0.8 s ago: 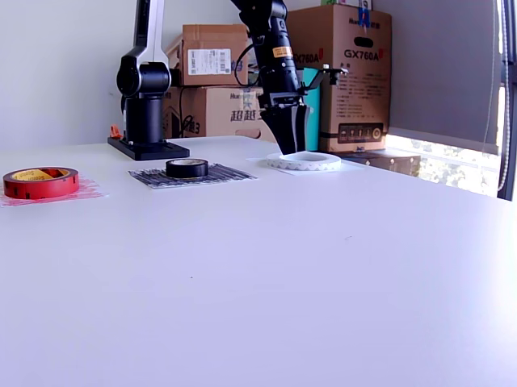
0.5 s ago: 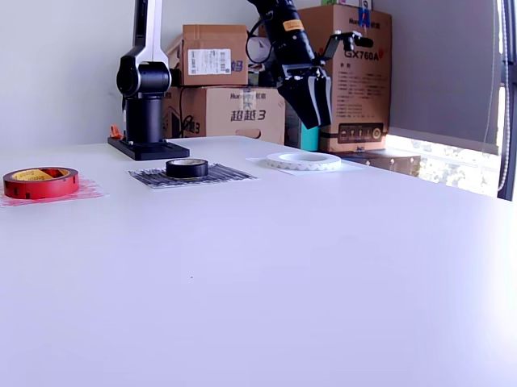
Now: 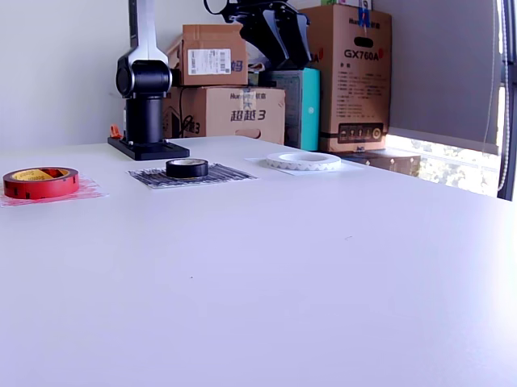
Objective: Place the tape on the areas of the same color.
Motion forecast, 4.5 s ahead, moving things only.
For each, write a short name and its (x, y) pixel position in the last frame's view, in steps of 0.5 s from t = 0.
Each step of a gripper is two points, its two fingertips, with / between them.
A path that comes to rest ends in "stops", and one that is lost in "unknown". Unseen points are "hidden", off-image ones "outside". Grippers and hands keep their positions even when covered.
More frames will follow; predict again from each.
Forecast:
black robot gripper: (283, 69)/(301, 69) (235, 39)/(254, 43) (219, 33)/(239, 36) (203, 39)/(223, 41) (195, 51)/(212, 53) (199, 45)/(211, 47) (203, 40)/(210, 42) (206, 36)/(209, 39) stops

